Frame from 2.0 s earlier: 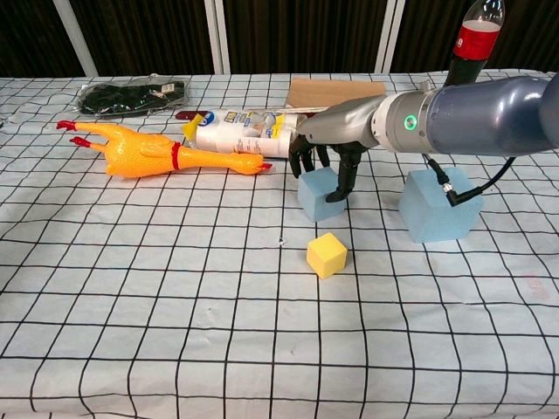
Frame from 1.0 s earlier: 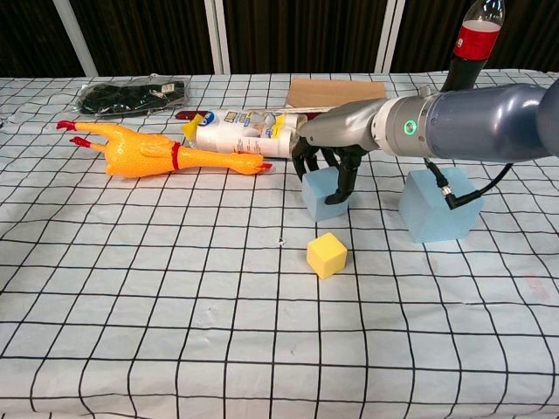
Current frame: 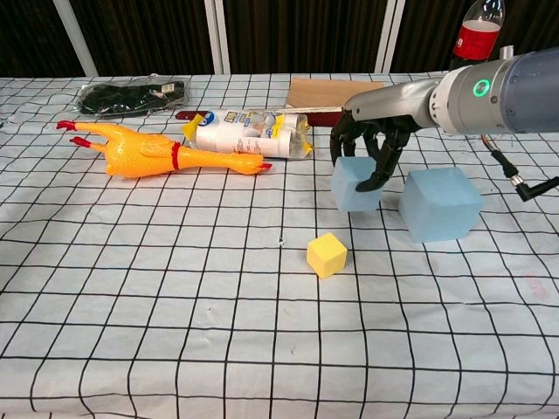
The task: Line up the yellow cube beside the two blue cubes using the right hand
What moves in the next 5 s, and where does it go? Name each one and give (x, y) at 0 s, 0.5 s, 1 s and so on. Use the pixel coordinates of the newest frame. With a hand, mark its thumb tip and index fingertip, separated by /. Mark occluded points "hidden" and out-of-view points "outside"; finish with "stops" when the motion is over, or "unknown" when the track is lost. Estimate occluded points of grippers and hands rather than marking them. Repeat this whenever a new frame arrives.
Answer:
smaller blue cube: (355, 183) (371, 206) (381, 211) stops
silver and black robot hand: (357, 189)/(336, 166) (374, 212)/(351, 189) (383, 218)/(360, 193) (380, 221)/(358, 196) (382, 221)/(360, 196) (382, 222)/(359, 196) (382, 218)/(358, 192) (386, 218)/(355, 188) (388, 212)/(354, 181) (374, 205)/(333, 164) (352, 226)/(303, 180)

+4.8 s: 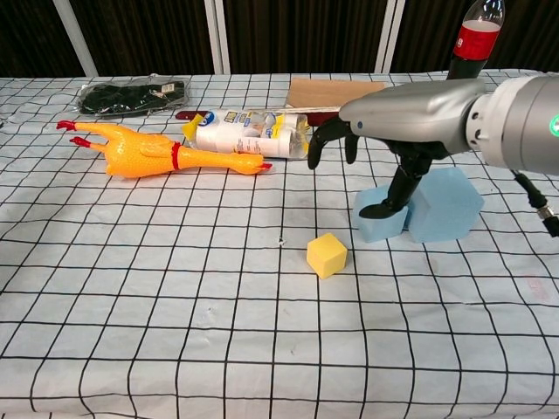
yellow cube: (327, 255) (327, 255) (327, 255) (327, 255) (327, 255) (325, 255) (327, 222) (324, 208) (332, 212) (343, 214) (352, 210)
silver and black robot hand: (361, 214)/(312, 168) (339, 244)/(290, 200) (325, 263)/(278, 221) (327, 264)/(285, 229) (334, 267)/(300, 239) (332, 264)/(309, 241) (332, 229)/(314, 207) (328, 213)/(312, 192) (337, 217)/(319, 198) (347, 219)/(330, 200) (356, 215)/(340, 196)

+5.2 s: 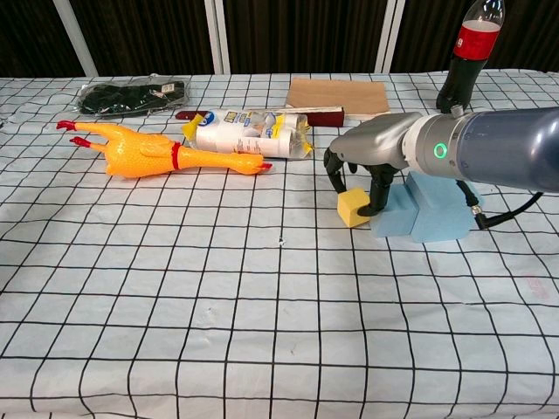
yellow cube: (355, 207) (354, 213) (358, 217) (359, 217) (359, 218) (359, 218) (359, 218) (359, 218) hidden hidden hidden
silver and black robot hand: (359, 212)/(342, 193) (358, 218)/(342, 198) (362, 222)/(346, 202) (364, 222)/(347, 203) (365, 221)/(343, 203) (367, 213)/(342, 195) (362, 223)/(333, 202) (349, 252)/(315, 229) (330, 274)/(296, 251) (321, 274)/(287, 251) (321, 275)/(289, 253)

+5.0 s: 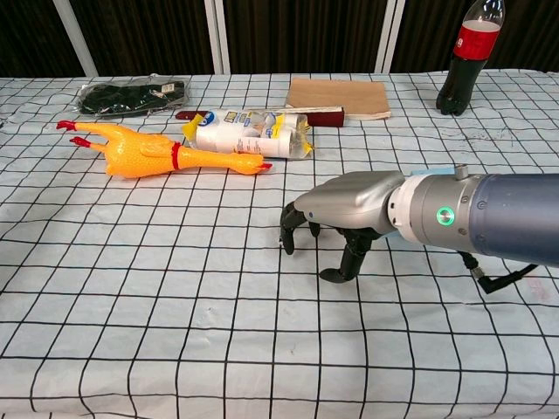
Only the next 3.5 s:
smaller blue cube: (396, 210) (396, 210) (402, 210) (410, 208) stops
yellow cube: hidden (359, 218) (365, 216) (372, 209) stops
large blue cube: (445, 204) (445, 204) (452, 205) (461, 205) stops
silver and black robot hand: (321, 275)/(289, 253) (328, 270)/(298, 248) (338, 258)/(309, 237) (348, 244)/(320, 224) (353, 219)/(322, 195) (401, 131)/(365, 97) outside outside

